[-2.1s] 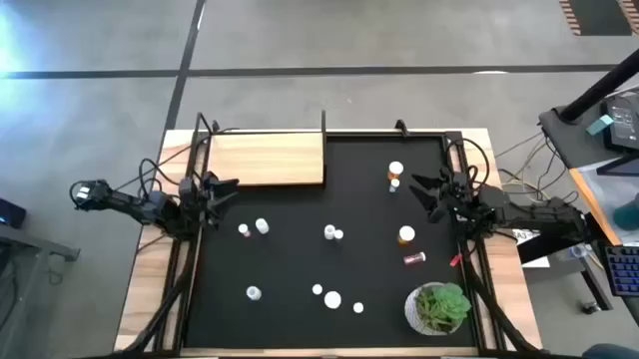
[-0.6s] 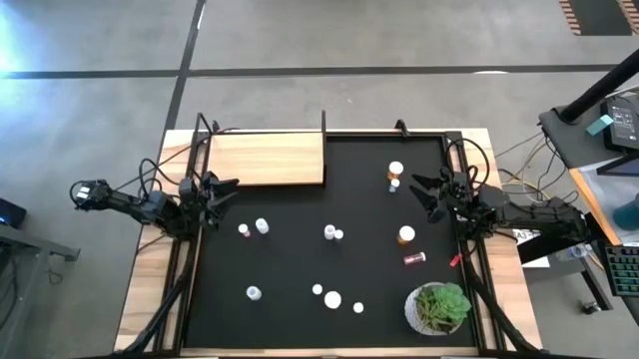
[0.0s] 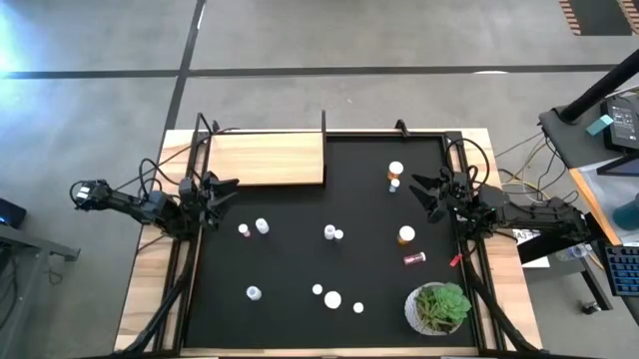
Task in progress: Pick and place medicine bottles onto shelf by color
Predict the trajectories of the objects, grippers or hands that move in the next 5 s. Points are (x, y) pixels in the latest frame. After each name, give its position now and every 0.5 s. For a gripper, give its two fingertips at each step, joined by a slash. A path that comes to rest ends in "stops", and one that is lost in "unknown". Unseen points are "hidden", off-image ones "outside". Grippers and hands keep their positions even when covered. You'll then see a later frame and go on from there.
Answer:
right gripper: (409, 185)/(412, 175) (409, 185)/(412, 175) (416, 182)/(417, 171) (427, 171)/(426, 159) (423, 156)/(423, 144) (412, 150)/(418, 145) (402, 152)/(418, 155) (388, 160)/(408, 165) (384, 164)/(406, 167) stops

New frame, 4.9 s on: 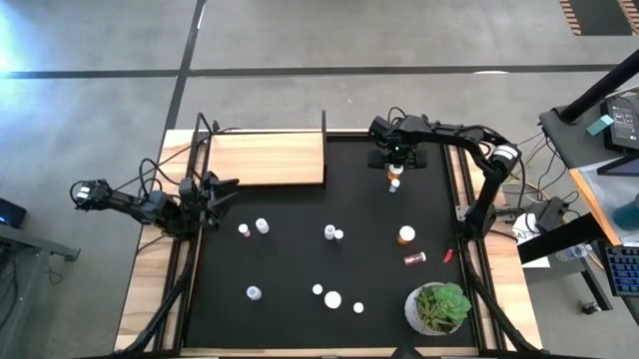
amber pill bottle with white cap: (394, 171) (386, 167) (379, 165) hidden hidden hidden (313, 217) stops
right gripper: (387, 169)/(403, 170) (380, 165)/(396, 166) (371, 157)/(386, 159) (355, 141)/(370, 142) (330, 155)/(345, 156) (318, 180)/(333, 180) (308, 210)/(323, 210) (307, 218)/(324, 217) (309, 210)/(330, 209) (322, 198)/(344, 197) (346, 193)/(367, 193)

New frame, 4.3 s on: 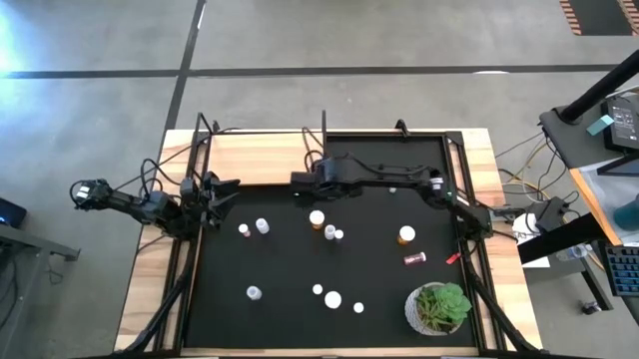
small blue-label bottle: (394, 185) (394, 185) (394, 185) (394, 185) (393, 186) (380, 189) (357, 201) (339, 213) stops
right gripper: (313, 199)/(334, 198) (336, 195)/(358, 194) (360, 190)/(381, 190) (384, 185)/(404, 186) (386, 185)/(400, 186) (375, 188)/(385, 189) (352, 200)/(362, 201) (334, 212)/(345, 213) (328, 216)/(339, 216) (326, 214)/(344, 214) (341, 208)/(362, 209)

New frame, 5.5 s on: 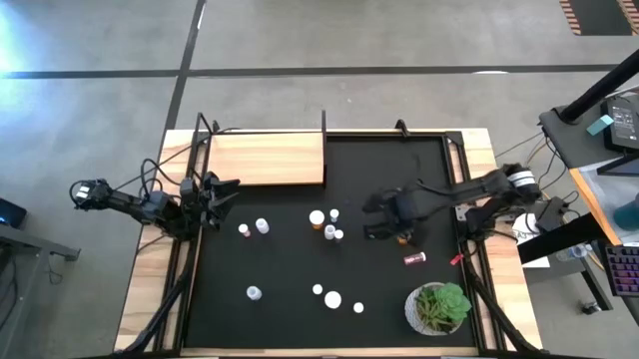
amber pill bottle with white cap: (405, 235) hidden hidden (405, 235) (405, 235) (405, 235) (403, 235) (391, 233) (373, 229) (365, 224) (356, 219)
right gripper: (383, 232)/(401, 234) (406, 246)/(423, 248) (409, 243)/(427, 246) (404, 235)/(423, 240) (397, 231)/(417, 236) (395, 233)/(415, 237) (394, 233)/(411, 237) (384, 231)/(399, 234) (366, 227)/(381, 230) (358, 222)/(373, 225) (349, 217)/(364, 220)

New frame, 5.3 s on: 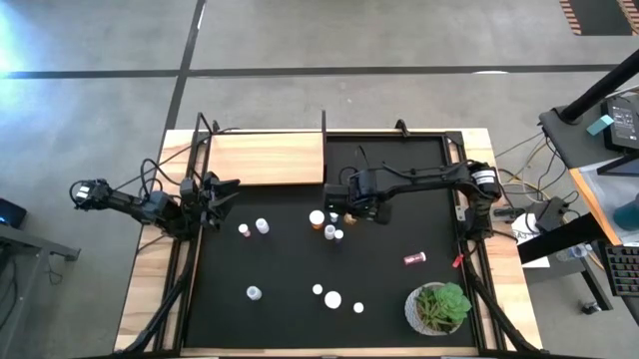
amber pill bottle with white cap: (350, 215) (342, 218) (331, 225) (320, 235) (310, 242) (309, 242) (308, 240) hidden hidden hidden (310, 236)
right gripper: (343, 213)/(358, 216) (335, 218)/(350, 218) (325, 226)/(339, 223) (314, 237)/(326, 232) (304, 246)/(316, 238) (303, 246)/(315, 238) (301, 244)/(313, 236) (304, 239)/(318, 230) (309, 238)/(325, 227) (316, 259)/(333, 247) (315, 287)/(332, 275)

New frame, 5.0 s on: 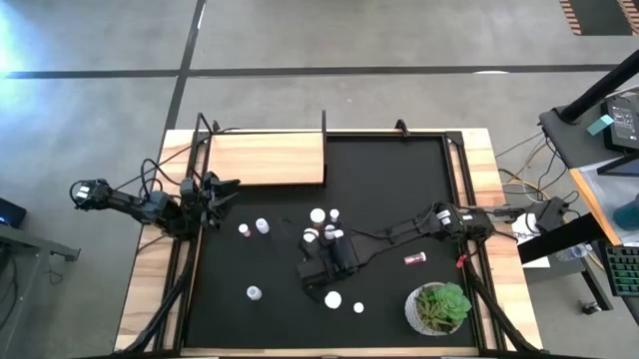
right gripper: (315, 287)/(332, 275) (312, 297)/(329, 285) (310, 298)/(327, 286) (310, 297)/(327, 285) (312, 293)/(323, 285) (313, 292)/(321, 286) (312, 275)/(321, 269) (311, 264)/(319, 258) (310, 252)/(318, 246) (310, 262)/(318, 256) (312, 266)/(321, 260)

